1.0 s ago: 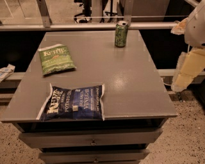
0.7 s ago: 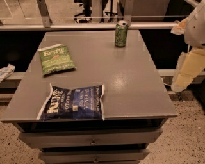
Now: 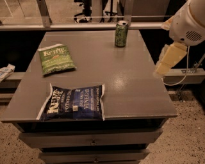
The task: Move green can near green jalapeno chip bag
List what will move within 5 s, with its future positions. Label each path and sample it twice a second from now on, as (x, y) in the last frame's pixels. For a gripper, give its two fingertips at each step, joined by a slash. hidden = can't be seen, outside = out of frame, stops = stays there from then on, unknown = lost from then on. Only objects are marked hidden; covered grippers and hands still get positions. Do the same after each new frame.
robot gripper with yellow fingers: (157, 76)/(162, 27) (142, 64)/(154, 23) (131, 53)/(149, 22) (129, 49)/(148, 23) (128, 46)/(147, 23) (119, 38)/(139, 22) (114, 36)/(131, 23) (112, 36)/(124, 25) (109, 37)/(119, 26) (109, 36)/(117, 27) (111, 32)/(115, 27)

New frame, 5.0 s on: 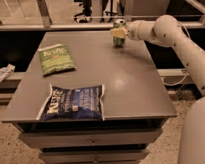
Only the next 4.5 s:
green soda can: (119, 32) (108, 30) (96, 27) (87, 29) (83, 37) (79, 44) (76, 47) (74, 49) stops
robot gripper with yellow fingers: (111, 32)/(115, 27) (99, 30)/(104, 24) (88, 27)/(92, 22) (78, 29)/(83, 23) (74, 37)/(79, 31) (71, 44)/(75, 37) (68, 48)/(72, 40) (65, 51)/(70, 42) (64, 53)/(69, 41) (65, 54)/(70, 37)

